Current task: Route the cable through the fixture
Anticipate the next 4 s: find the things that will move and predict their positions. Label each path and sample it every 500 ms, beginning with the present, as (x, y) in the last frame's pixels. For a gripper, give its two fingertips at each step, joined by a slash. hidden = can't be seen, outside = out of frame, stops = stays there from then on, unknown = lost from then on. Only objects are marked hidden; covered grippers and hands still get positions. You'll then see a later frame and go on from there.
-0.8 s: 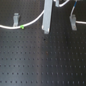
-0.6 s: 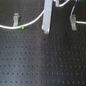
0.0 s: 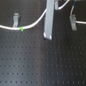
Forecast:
white cable: (44, 13) (44, 11) (43, 10) (42, 9) (42, 11) (42, 14) (42, 17) (42, 20) (42, 22)
robot gripper: (57, 10)/(56, 8) (53, 13)/(53, 11) (49, 13)/(49, 11) (45, 13)/(45, 11) (42, 14)/(43, 12) (41, 16)/(42, 14) (41, 19)/(42, 17) (40, 21)/(41, 19) (39, 23)/(40, 21)

